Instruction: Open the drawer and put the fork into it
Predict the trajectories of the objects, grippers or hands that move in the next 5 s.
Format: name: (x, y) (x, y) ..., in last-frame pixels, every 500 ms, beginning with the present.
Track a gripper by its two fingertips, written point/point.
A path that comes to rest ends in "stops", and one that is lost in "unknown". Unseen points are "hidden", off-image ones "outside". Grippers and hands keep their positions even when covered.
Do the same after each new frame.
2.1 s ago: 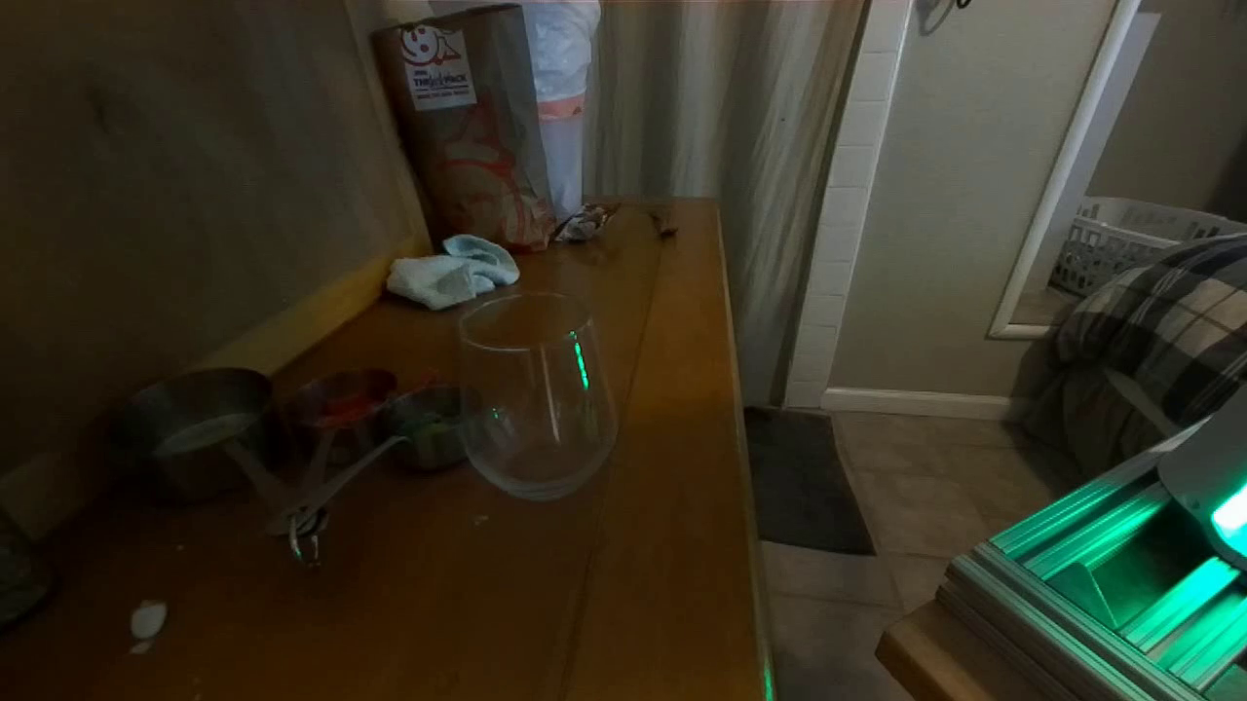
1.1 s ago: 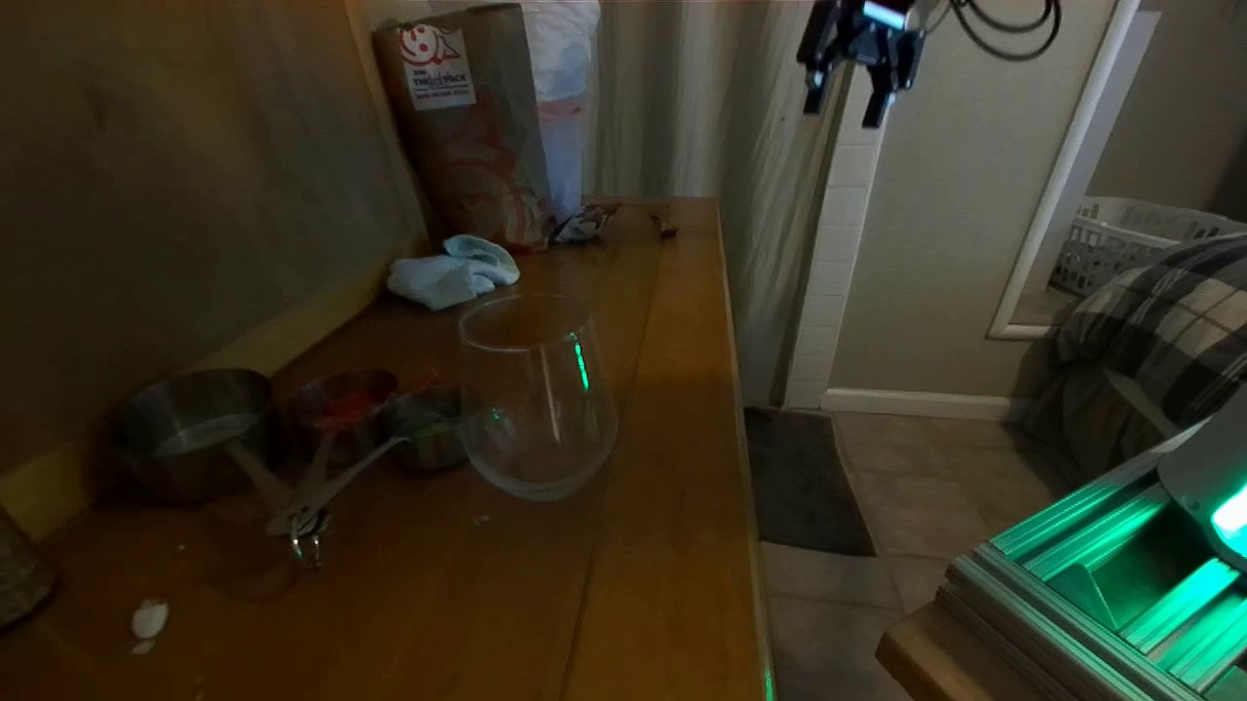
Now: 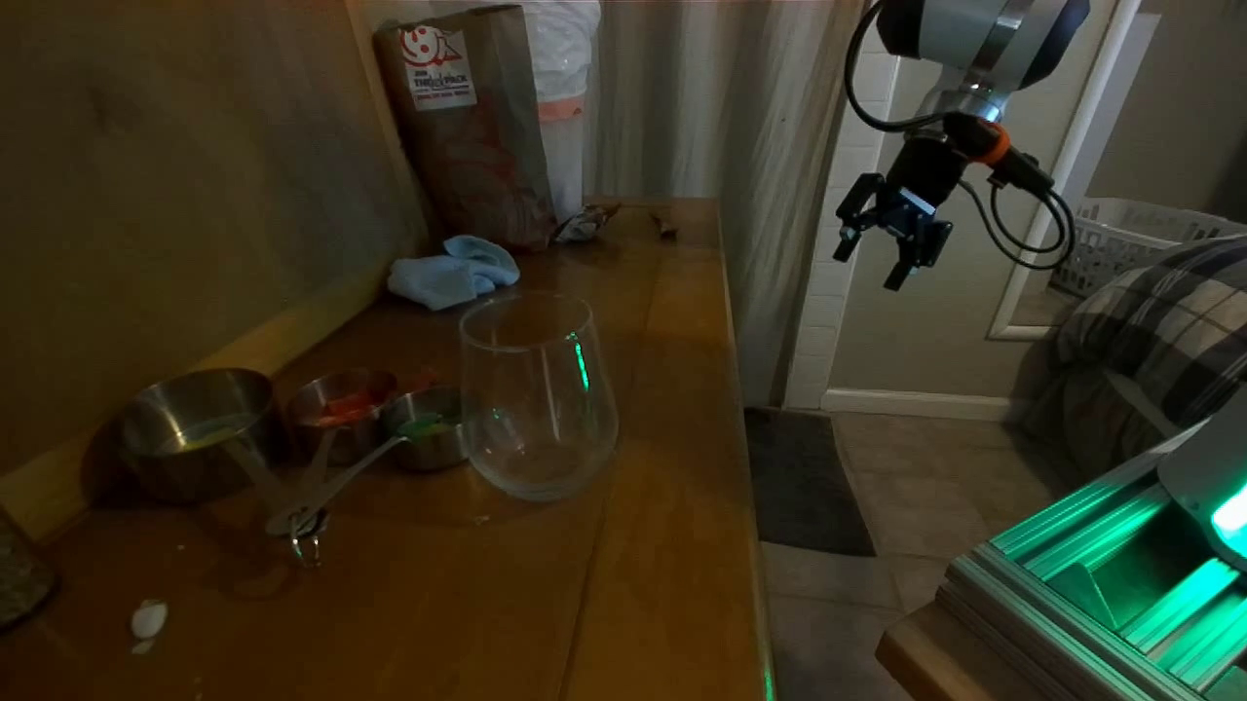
gripper: (891, 288)/(844, 263) (891, 337)/(848, 299) (864, 384)/(826, 334) (856, 389)/(820, 338) (814, 398)/(788, 340) (775, 416)/(763, 355) (744, 421)/(738, 362) (727, 419)/(724, 377) (732, 425)/(729, 366) (728, 419)/(726, 371) (724, 413)/(723, 383)

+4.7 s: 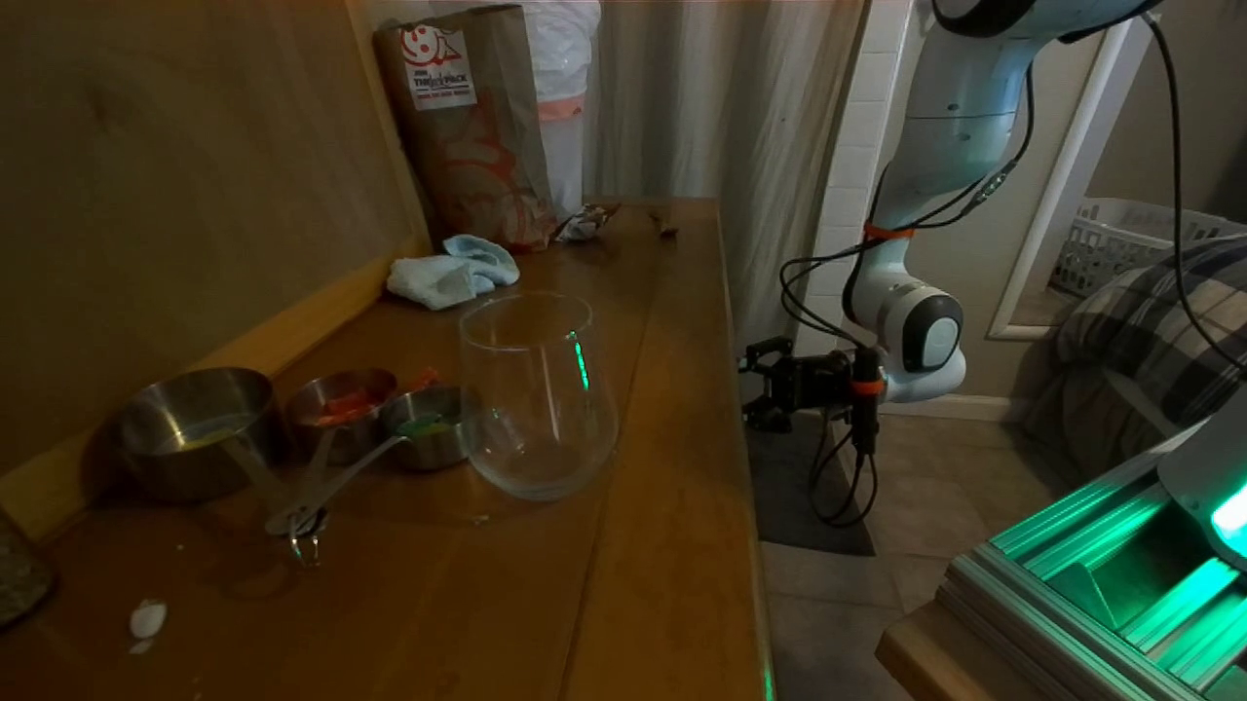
gripper: (725, 415)/(723, 376) (725, 413)/(723, 383) (740, 413)/(738, 383) (776, 415)/(774, 386) (807, 411)/(804, 382) (848, 374)/(845, 344) (853, 360)/(835, 315) (838, 305)/(805, 276) (775, 241)/(731, 221) (781, 239)/(735, 220) (744, 191)/(697, 185)

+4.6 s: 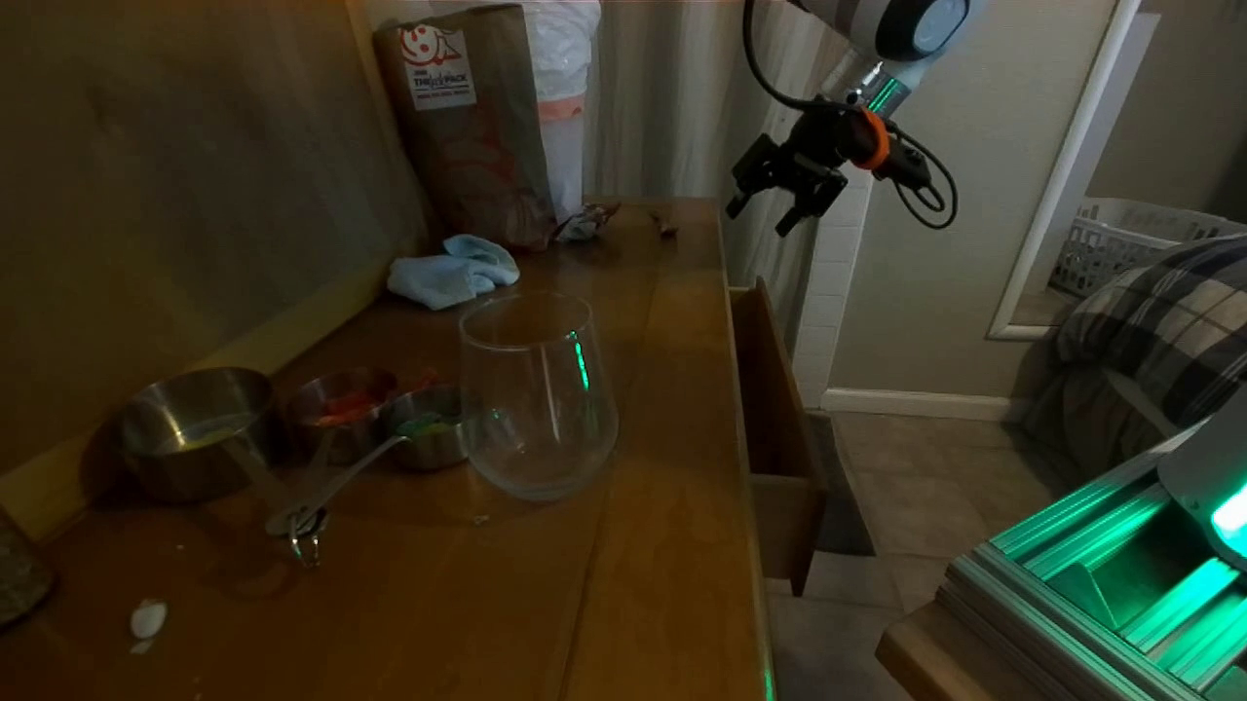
metal fork: (662, 224) (662, 224) (662, 224) (662, 224) (662, 224) (663, 224) (667, 225) (672, 226) (701, 219) (727, 198) (766, 193)
gripper: (778, 233)/(732, 216) (735, 185)/(688, 179) (711, 176)/(665, 172) (692, 200)/(651, 199) (684, 204)/(645, 204) (679, 215)/(645, 216) (670, 222)/(660, 222) (672, 221)/(668, 221) (701, 215)/(698, 215) (720, 192)/(716, 192) (761, 193)/(757, 192)

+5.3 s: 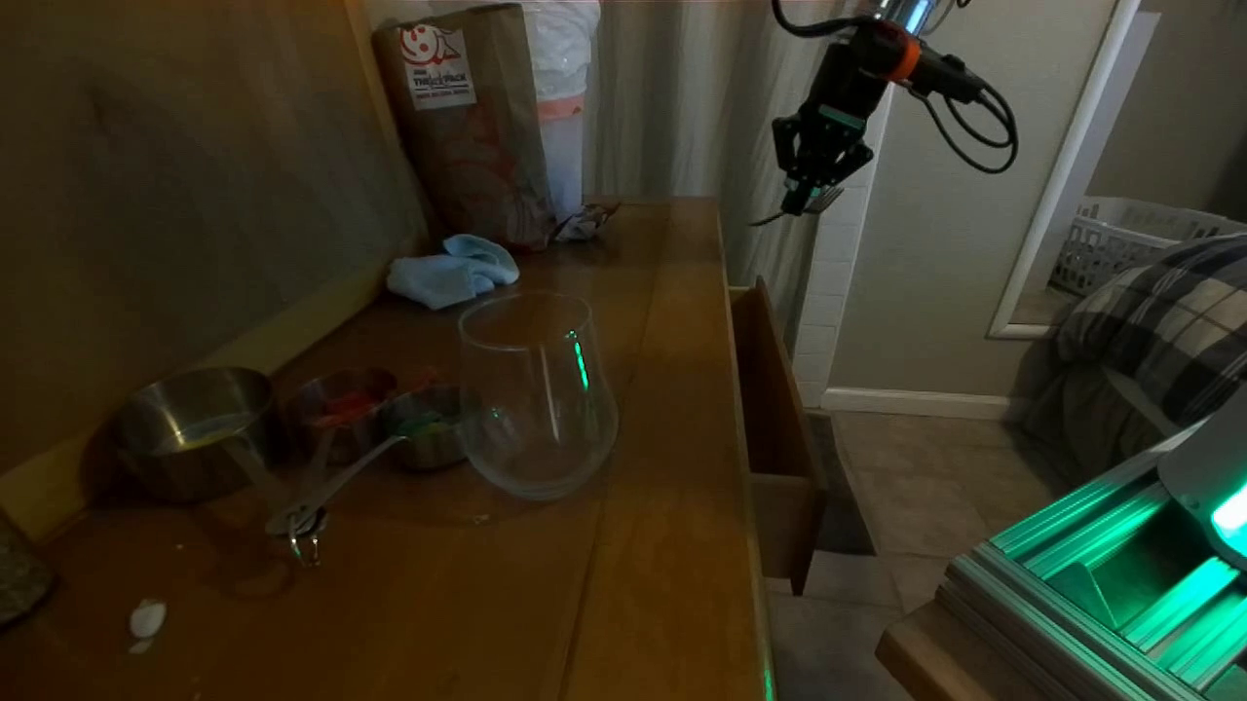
metal fork: (797, 206) (798, 234) (781, 268) (763, 291) (756, 303) (751, 308) (746, 312) hidden hidden hidden hidden
gripper: (793, 214)/(788, 213) (798, 239)/(794, 237) (781, 273)/(777, 271) (761, 300)/(757, 298) (748, 315)/(744, 312) (748, 316)/(744, 314) (733, 317)/(729, 314) (739, 332)/(735, 330) (727, 332)/(723, 330) stops

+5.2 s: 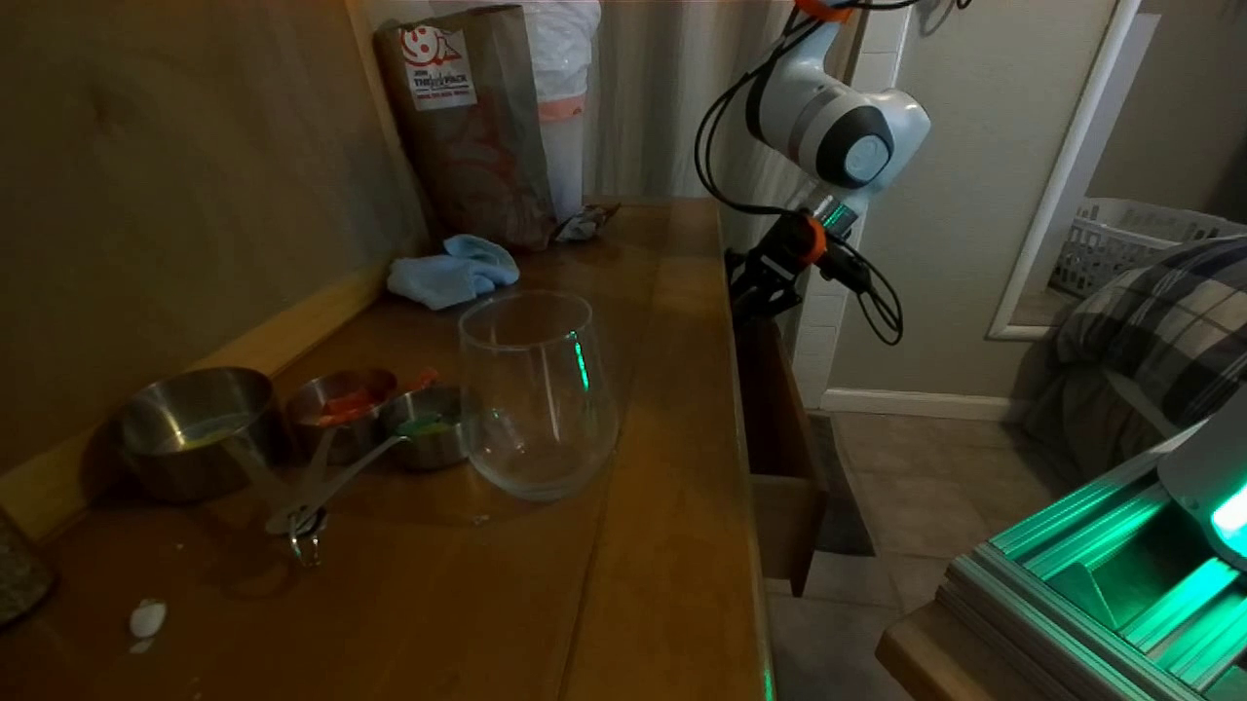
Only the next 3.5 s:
gripper: (735, 329)/(718, 319) (754, 323)/(722, 306) (758, 294)/(733, 281) (776, 272)/(750, 259) (821, 236)/(776, 218) (829, 187)/(791, 170) (818, 158)/(781, 141) unknown

